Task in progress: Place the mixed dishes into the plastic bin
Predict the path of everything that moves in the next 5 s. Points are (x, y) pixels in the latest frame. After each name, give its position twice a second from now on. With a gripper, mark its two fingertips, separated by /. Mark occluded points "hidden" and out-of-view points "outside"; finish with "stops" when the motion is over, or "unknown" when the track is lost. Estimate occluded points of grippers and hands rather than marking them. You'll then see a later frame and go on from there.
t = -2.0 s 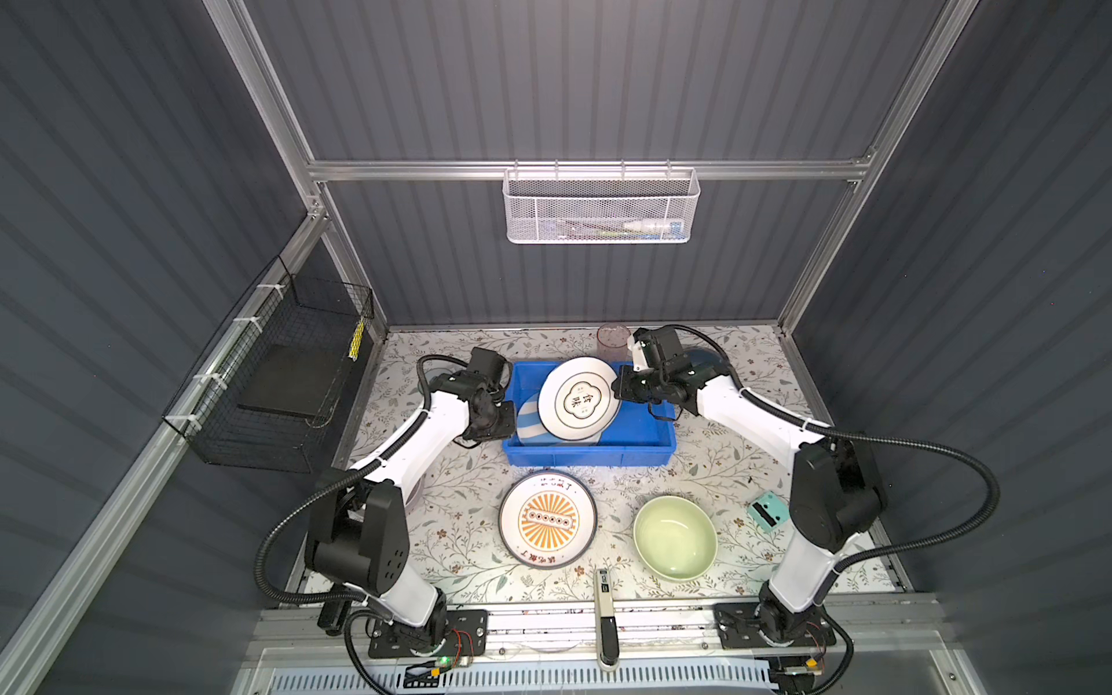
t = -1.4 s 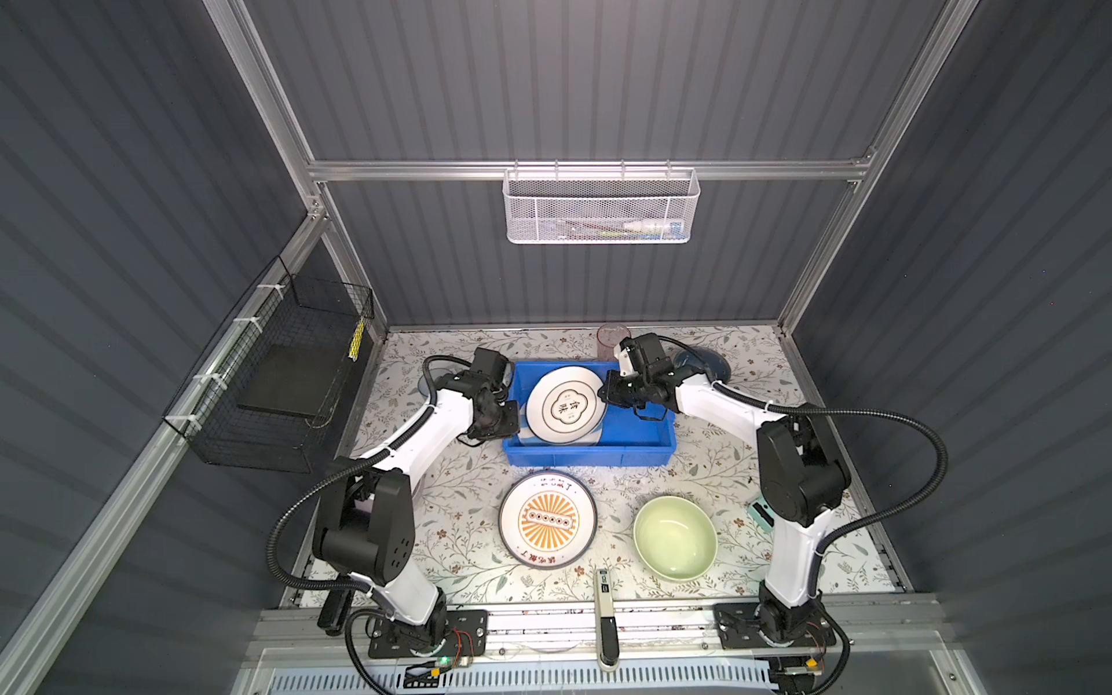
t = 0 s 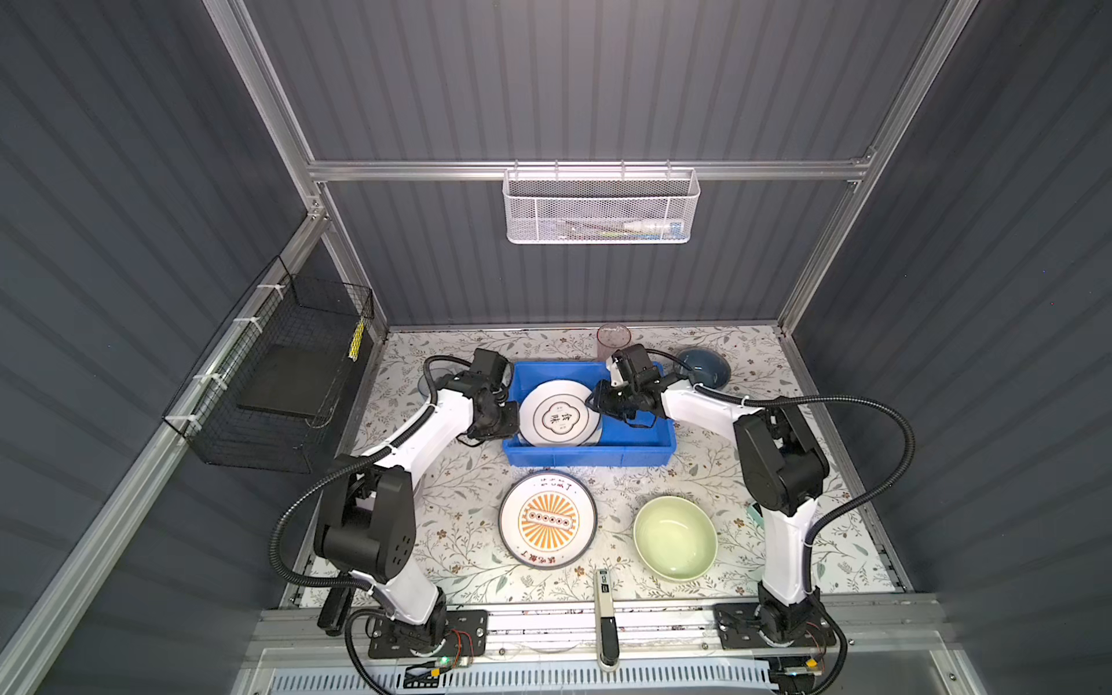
robot's left gripper: (505, 432)/(513, 431) (500, 430)/(509, 429) (487, 450)/(500, 448) (483, 485)/(499, 483) (493, 505)/(507, 502) (496, 516)/(506, 514) (498, 520)/(504, 519) stops
robot's right gripper: (586, 401)/(597, 404) (584, 405)/(598, 409) (582, 406)/(601, 410) (589, 392)/(609, 394) (587, 466)/(605, 462) (587, 498)/(604, 493) (587, 506)/(603, 504) (584, 505)/(598, 503) stops

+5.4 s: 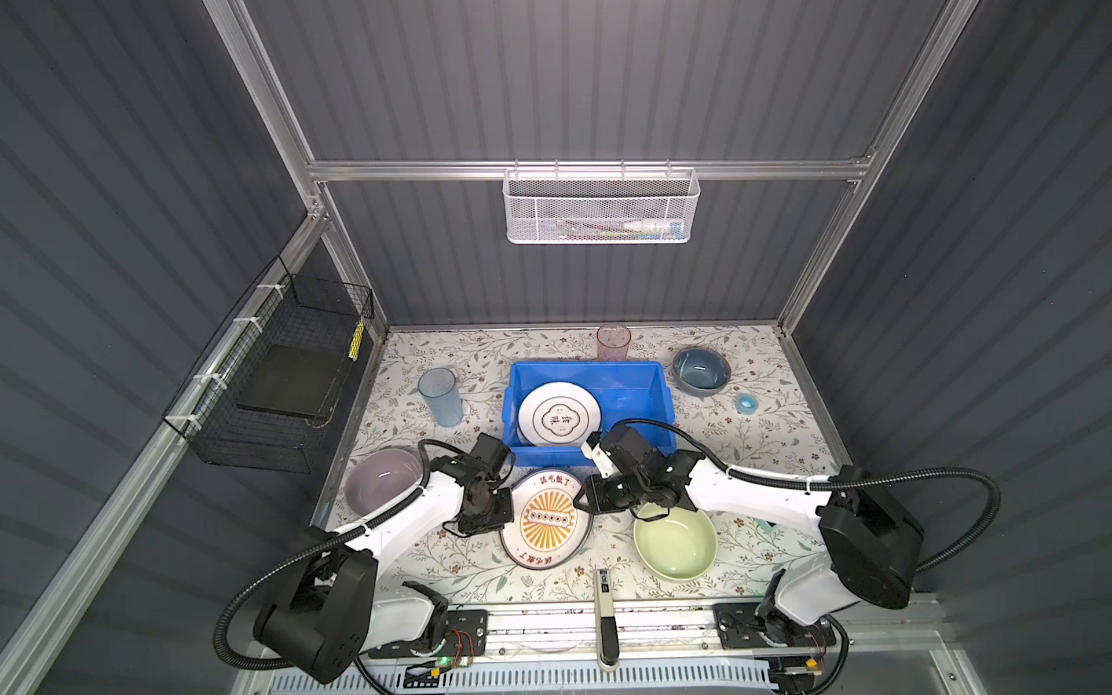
orange sunburst plate: (547, 516) (551, 517) (555, 517) (556, 513) (554, 485) (576, 434) (581, 403) (570, 403) (565, 407) stops
robot's left gripper: (500, 525)/(504, 525) (500, 525)/(504, 524) (501, 515)/(508, 513) (491, 495)/(507, 493) (485, 451)/(500, 448) (496, 433)/(508, 432) stops
robot's right gripper: (572, 503)/(582, 501) (570, 500)/(574, 500) (579, 500)/(580, 500) (585, 501)/(587, 501) (580, 471)/(581, 470) (607, 423)/(609, 423) (611, 392)/(613, 392) (595, 395)/(596, 396) (586, 399)/(590, 400) (587, 403)/(598, 406) (587, 411)/(603, 414)

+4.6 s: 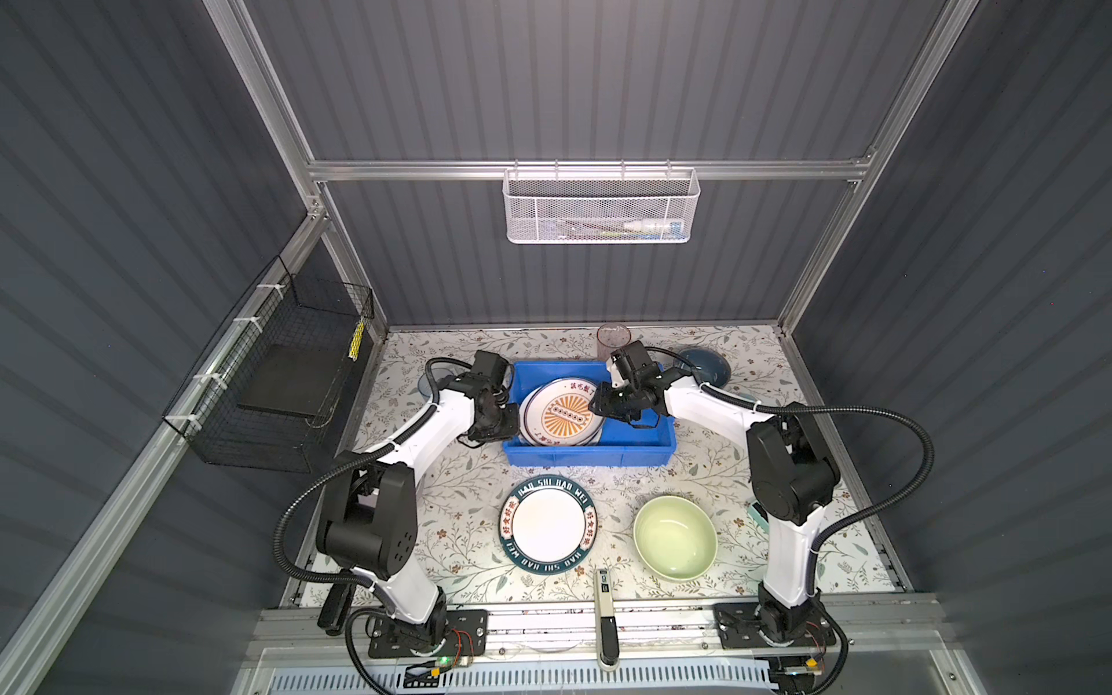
robot's left gripper: (505, 434)/(512, 433) (505, 434)/(512, 433) (496, 429)/(512, 427) (478, 471)/(498, 468) (479, 508)/(493, 503) (492, 525)/(503, 521) (495, 533)/(502, 530) (501, 530)/(505, 529) (507, 527)/(509, 526) (506, 528)/(509, 527) (499, 509)/(510, 505)
robot's right gripper: (589, 405)/(602, 408) (587, 412)/(604, 414) (590, 400)/(612, 402) (604, 447)/(626, 445) (604, 488)/(624, 484) (590, 499)/(609, 495) (582, 501)/(600, 497) (580, 509)/(600, 503) (577, 508)/(593, 504) (576, 497)/(580, 497) (583, 498)/(585, 498)

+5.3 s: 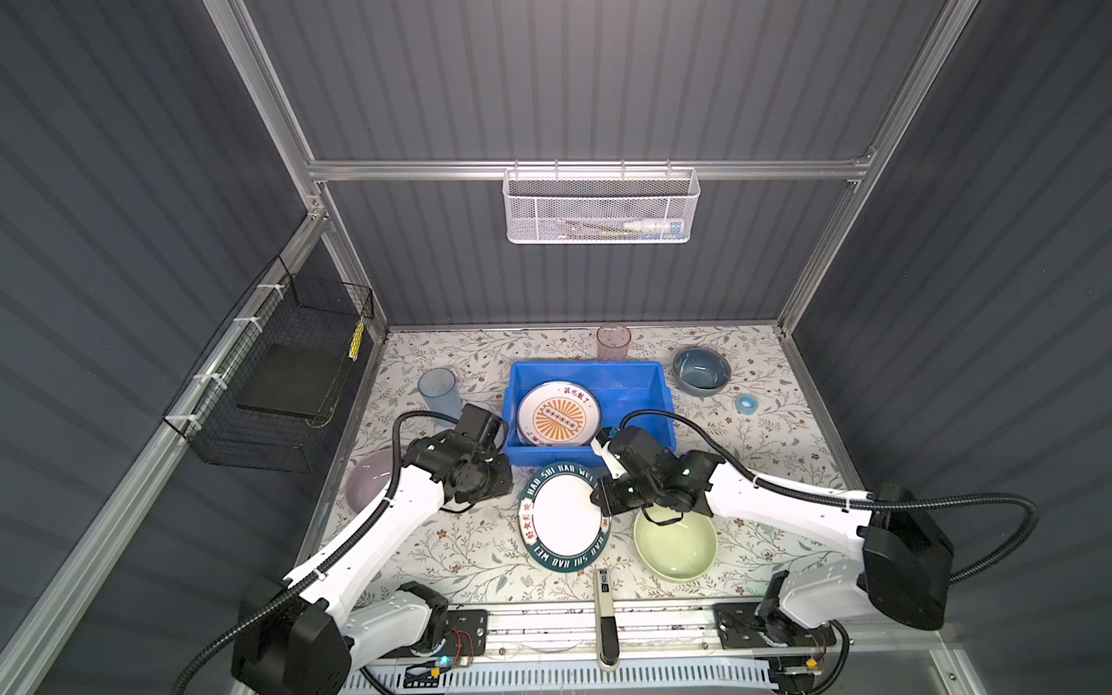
plate with dark green lettered rim: (565, 516) (587, 459) (582, 396) (571, 395) (562, 400) (558, 410) stops
robot's left gripper: (493, 488)/(510, 484) (486, 459)/(508, 456) (484, 435)/(504, 432) (497, 431)/(512, 430) stops
robot's right gripper: (590, 497)/(592, 496) (618, 446)/(620, 446) (613, 388)/(614, 389) (599, 389)/(600, 390) (589, 396)/(590, 397) (582, 403)/(585, 404) (580, 405)/(592, 410) (583, 408)/(600, 411) (581, 409)/(602, 411) (575, 416)/(600, 417) (580, 407)/(610, 405)

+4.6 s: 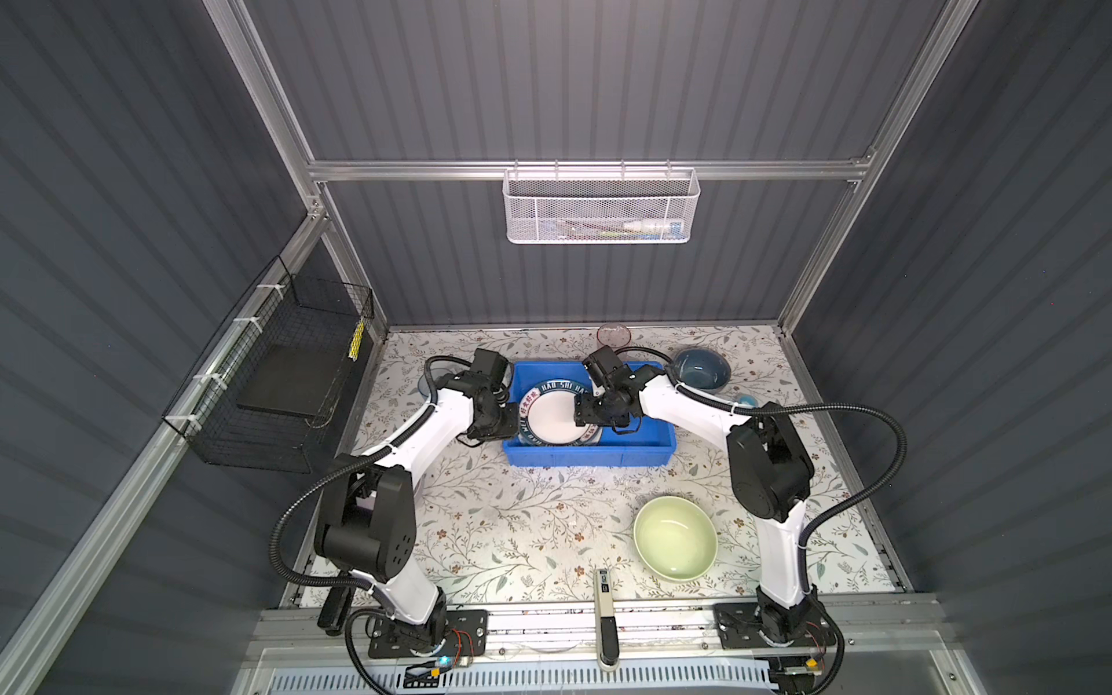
light green bowl: (674, 537) (674, 537) (674, 537) (674, 537) (674, 537) (668, 526) (663, 513) (645, 479) (624, 442) (589, 402) (567, 395)
robot's left gripper: (503, 433)/(513, 432) (501, 430)/(514, 429) (496, 423)/(518, 420) (476, 428)/(511, 423) (462, 445)/(501, 439) (458, 445)/(498, 440) (458, 454)/(498, 448) (460, 451)/(500, 446) (456, 451)/(497, 446) (448, 456)/(493, 451) (440, 457)/(487, 452)
robot's right gripper: (575, 416)/(601, 416) (582, 402)/(612, 401) (626, 440)/(660, 436) (680, 481)/(711, 483) (690, 505)/(713, 510) (684, 513)/(700, 517) (689, 517)/(692, 517) (681, 504)/(684, 504) (656, 447)/(659, 446) (614, 394)/(617, 394) (591, 392)/(594, 392)

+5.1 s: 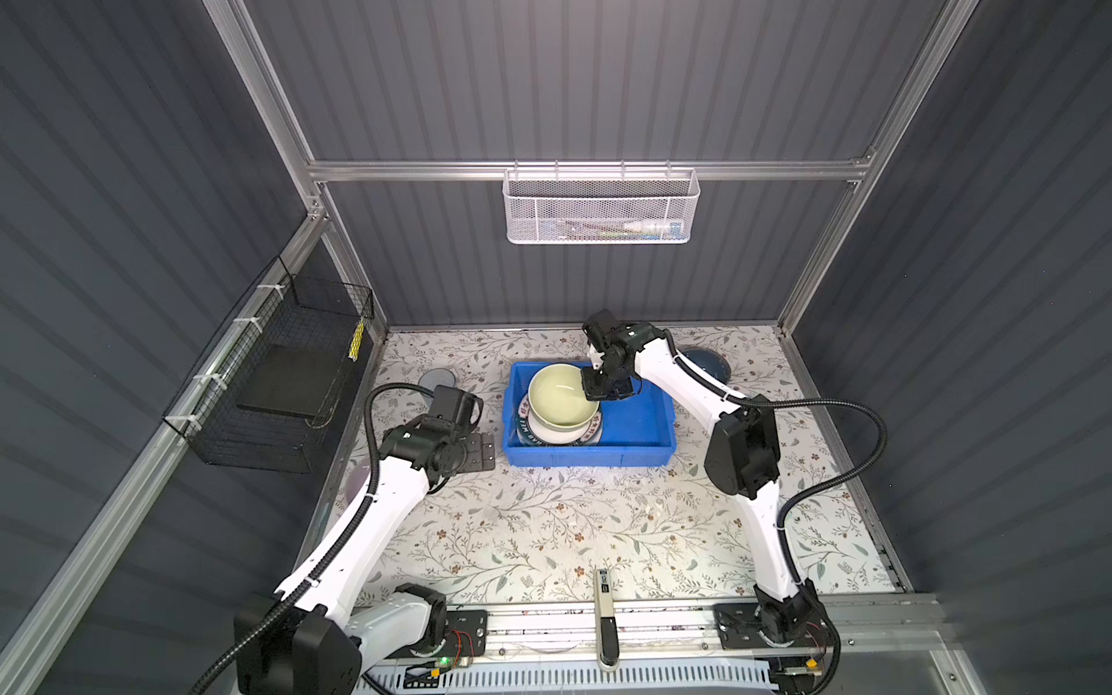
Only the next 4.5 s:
robot's left gripper: (438, 457)/(485, 452) (431, 456)/(480, 451) (426, 454)/(475, 450) (419, 457)/(469, 452) (416, 462)/(462, 455) (402, 467)/(437, 456) (410, 468)/(433, 459) (417, 477)/(432, 472) (425, 480)/(428, 478) (440, 475)/(443, 474)
robot's right gripper: (590, 396)/(592, 396) (589, 403)/(592, 403) (584, 399)/(590, 399) (578, 397)/(591, 397) (590, 378)/(620, 375) (614, 415)/(646, 404) (644, 423)/(679, 407) (647, 432)/(682, 416) stops

